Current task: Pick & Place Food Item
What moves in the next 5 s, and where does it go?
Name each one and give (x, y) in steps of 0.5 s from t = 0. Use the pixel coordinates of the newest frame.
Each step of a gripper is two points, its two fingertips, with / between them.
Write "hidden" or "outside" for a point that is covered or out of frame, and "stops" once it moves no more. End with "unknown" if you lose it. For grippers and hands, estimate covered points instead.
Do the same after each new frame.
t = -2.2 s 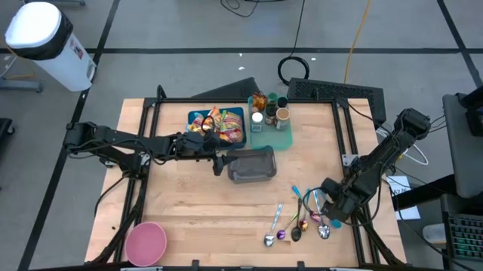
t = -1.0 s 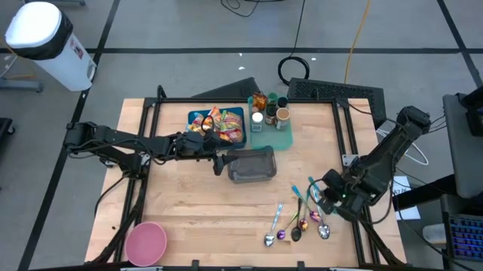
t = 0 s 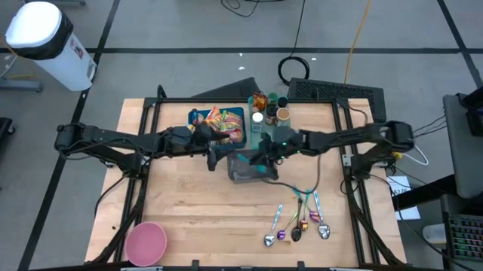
large silver spoon: (320, 216) (320, 216) (320, 216) (320, 216) (320, 216) (318, 217) (318, 214) (317, 201) (297, 177) (277, 162) (265, 158)
robot's right gripper: (250, 161)/(250, 161) (249, 160)/(249, 158) (252, 160)/(252, 151) (286, 182)/(286, 172) (310, 205)/(313, 197) (312, 202)/(318, 197) (317, 194)/(319, 191) (308, 189)/(309, 188) (281, 171)/(281, 170) (257, 155)/(257, 154) (253, 158)/(253, 157)

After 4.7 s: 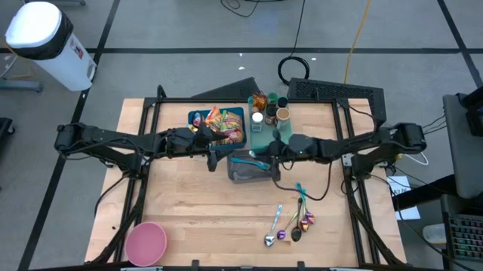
large silver spoon: (269, 157) (263, 160) (258, 163) (252, 166) stops
iridescent blue-handled spoon: (305, 205) (305, 205) (305, 205) (305, 205) (305, 205) (305, 205) (300, 202) (296, 198) (292, 195) (289, 192) (287, 191)
robot's left gripper: (228, 137)/(233, 150) (228, 137)/(233, 150) (228, 137)/(233, 150) (228, 137)/(233, 151) (228, 137)/(233, 150) (228, 137)/(233, 150) (228, 138)/(233, 150) (231, 137)/(236, 150) (257, 157)/(256, 173) (261, 168)/(257, 185) (259, 175)/(258, 179)
robot's right gripper: (254, 156)/(254, 154) (253, 159)/(253, 156) (253, 161)/(253, 154) (283, 192)/(280, 180) (306, 215)/(306, 204) (312, 227)/(310, 219) (308, 221)/(308, 217) (305, 215)/(305, 215) (295, 199)/(295, 199) (293, 194)/(293, 194) (293, 195)/(293, 195)

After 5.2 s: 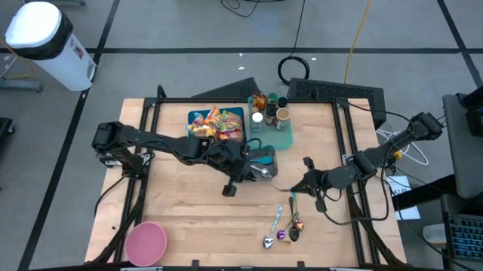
iridescent blue-handled spoon: (287, 190) (266, 171) (254, 159) stops
robot's left gripper: (256, 177)/(255, 177) (240, 161)/(240, 162) (242, 164)/(242, 165) (244, 164)/(244, 164) (243, 163)/(244, 164) (243, 163)/(244, 164) (240, 151)/(246, 164) (240, 151)/(247, 165) (240, 151)/(247, 165) (242, 150)/(250, 164) (243, 150)/(251, 163)
robot's right gripper: (292, 193)/(292, 193) (296, 186)/(295, 184) (298, 183)/(297, 181) (297, 184)/(297, 182) (297, 184)/(297, 182) (297, 184)/(297, 182) (297, 193)/(295, 187) (295, 216)/(291, 207) (302, 228)/(299, 220) (303, 233)/(300, 227) (300, 228)/(299, 225)

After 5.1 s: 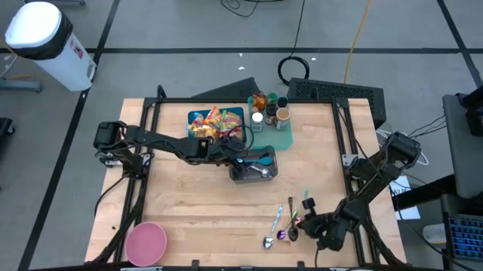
iridescent gold spoon: (302, 209) (303, 207) (291, 189) (288, 179) (286, 181) (285, 180) (277, 175) (259, 167) (251, 165) stops
robot's left gripper: (243, 150)/(252, 163) (247, 149)/(254, 163) (264, 154)/(265, 172) (271, 164)/(270, 184) (280, 168)/(280, 188) (281, 175)/(280, 181) (260, 170)/(260, 171) (239, 166)/(239, 166) (236, 166)/(236, 167) (241, 163)/(241, 166) (241, 163)/(242, 166)
robot's right gripper: (300, 227)/(299, 226) (296, 219)/(296, 219) (304, 194)/(304, 194) (302, 184)/(302, 184) (300, 185)/(300, 185) (299, 186)/(299, 186) (296, 168)/(296, 167) (292, 160)/(292, 159) (291, 160)/(291, 160) (291, 160)/(291, 160) (291, 171)/(291, 168)

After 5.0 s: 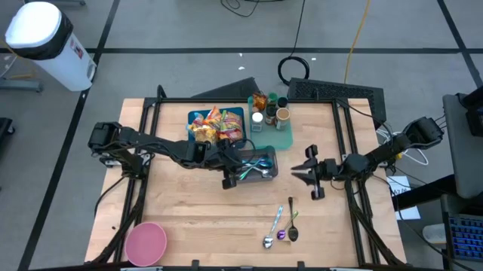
black spoon: (292, 221) (292, 221) (291, 221) (287, 218) (285, 215) (281, 194) (278, 173) (275, 160) (275, 161) (268, 162) (245, 168)
small purple spoon: (287, 227) (287, 227) (287, 227) (281, 218) stops
robot's left gripper: (241, 163)/(242, 166) (243, 162)/(244, 165) (244, 162)/(244, 165) (244, 162)/(244, 165) (244, 162)/(244, 165) (249, 162)/(249, 165) (257, 154)/(262, 165) (263, 155)/(268, 165) (266, 157)/(268, 163) (266, 160)/(266, 160) (250, 170)/(250, 170)
robot's right gripper: (291, 171)/(291, 168) (290, 211)/(285, 201) (292, 221)/(288, 214) (289, 214)/(289, 213) (286, 215)/(286, 215) (282, 206)/(282, 206) (283, 167)/(283, 167) (281, 159)/(281, 159) (281, 159)/(281, 159) (280, 164)/(281, 162) (290, 166)/(291, 162)

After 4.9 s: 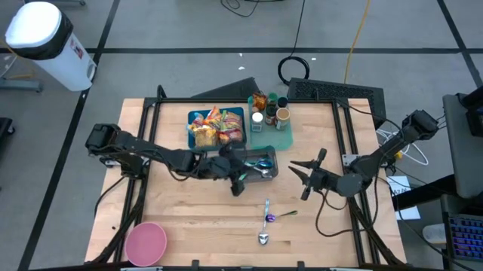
black spoon: (244, 168) (252, 166) stops
small purple spoon: (280, 216) (280, 216) (280, 216) (280, 216) (280, 216) (285, 214) (280, 174) (274, 164) (271, 158) (258, 154) (252, 164)
robot's left gripper: (252, 166)/(252, 166) (252, 170)/(252, 170) (248, 166)/(250, 170) (247, 160)/(252, 169) (247, 160)/(252, 169) (248, 160)/(253, 169) (260, 157)/(265, 166) (262, 153)/(267, 163) (261, 151)/(265, 158) (258, 150)/(259, 151) (240, 151)/(240, 151)
robot's right gripper: (289, 166)/(291, 162) (290, 165)/(291, 162) (287, 175)/(288, 169) (280, 213)/(278, 201) (281, 218)/(280, 211) (285, 214)/(285, 214) (281, 174)/(281, 174) (274, 157)/(274, 157) (273, 157)/(273, 157) (276, 157)/(277, 155) (284, 161)/(288, 153)

